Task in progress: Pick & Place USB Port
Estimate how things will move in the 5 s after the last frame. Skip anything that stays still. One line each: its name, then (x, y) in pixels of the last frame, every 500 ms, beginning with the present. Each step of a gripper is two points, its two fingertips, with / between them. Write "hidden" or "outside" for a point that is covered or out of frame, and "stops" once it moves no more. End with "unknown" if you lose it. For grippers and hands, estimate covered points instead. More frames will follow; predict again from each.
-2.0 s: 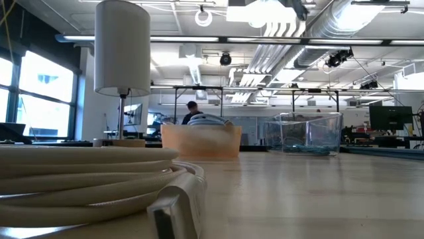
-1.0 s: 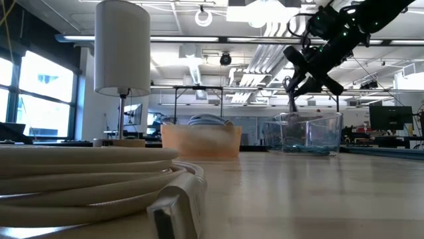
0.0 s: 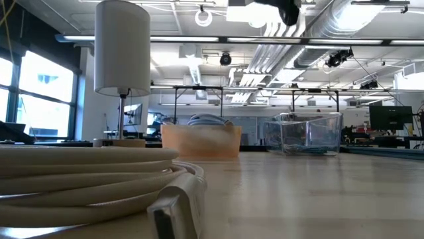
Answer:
robot's right gripper: outside/(254, 0) outside outside outside outside outside outside outside outside outside outside

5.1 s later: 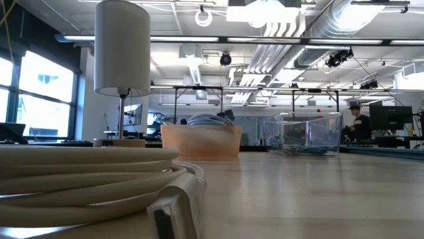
pink bundled cable: hidden hidden hidden hidden hidden hidden hidden (305, 14) (303, 54) (302, 81) (299, 108)
robot's right gripper: outside outside outside outside outside outside outside (297, 11)/(298, 12) (289, 51)/(290, 52) (302, 87)/(304, 87) (293, 96)/(296, 96)

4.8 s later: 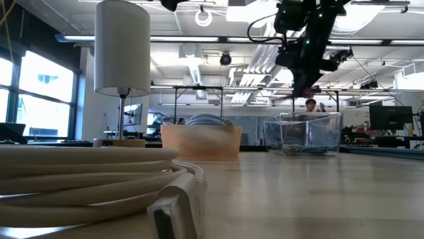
pink bundled cable: (301, 94) (295, 138) (294, 144) stops
robot's left gripper: outside (197, 1)/outside (119, 43)/(109, 27) (115, 33)/(105, 18) (75, 60)/(65, 41) (103, 102)/(106, 92) (121, 96)/(122, 92) (138, 81)/(138, 76) (113, 87)/(113, 81) (109, 101)/(106, 72) (92, 100)/(76, 52)
robot's right gripper: (296, 96)/(298, 96) (293, 96)/(299, 96) (271, 34)/(274, 40) outside outside outside outside outside outside outside outside

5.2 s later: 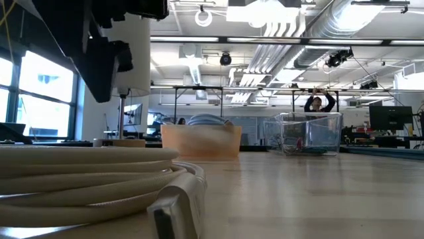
white coiled USB cable: (89, 191) (89, 191) (89, 191) (89, 191) (91, 191) (97, 190) (171, 91) (225, 34) (217, 77) (224, 98) (220, 109)
robot's left gripper: (101, 100)/(74, 56) (130, 109)/(108, 97) (158, 94)/(120, 85) (144, 149)/(96, 153) (128, 192)/(83, 209) (122, 194)/(115, 199) (193, 90)/(192, 91) (213, 30)/(215, 31) (203, 70)/(205, 72) (204, 93)/(208, 94) (199, 103)/(203, 105)

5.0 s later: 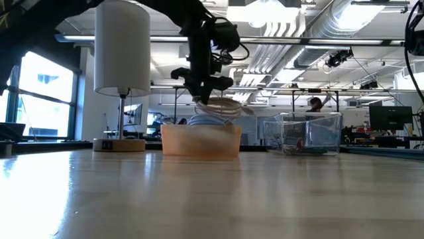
white coiled USB cable: (220, 109) (212, 116) (211, 125) stops
robot's left gripper: (199, 103)/(203, 105) (192, 109)/(196, 111) (188, 114)/(201, 119) (212, 99)/(223, 105) (286, 26)/(293, 22) outside outside outside outside outside outside
robot's right gripper: outside outside outside outside outside outside outside outside outside outside (352, 5)/(352, 5)

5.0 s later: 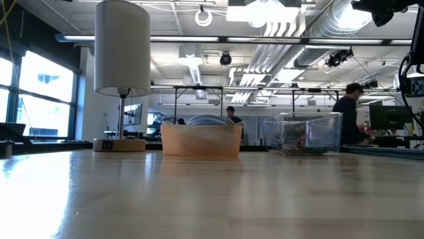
robot's left gripper: outside outside outside outside (44, 15)/(44, 15) (56, 22)/(56, 22) (74, 36)/(74, 36) stops
robot's right gripper: (352, 5)/(352, 5) (352, 11)/(352, 11) (353, 18)/(353, 18) (354, 20)/(354, 20) (356, 14)/(356, 14) outside outside outside outside outside (412, 47)/(412, 47)

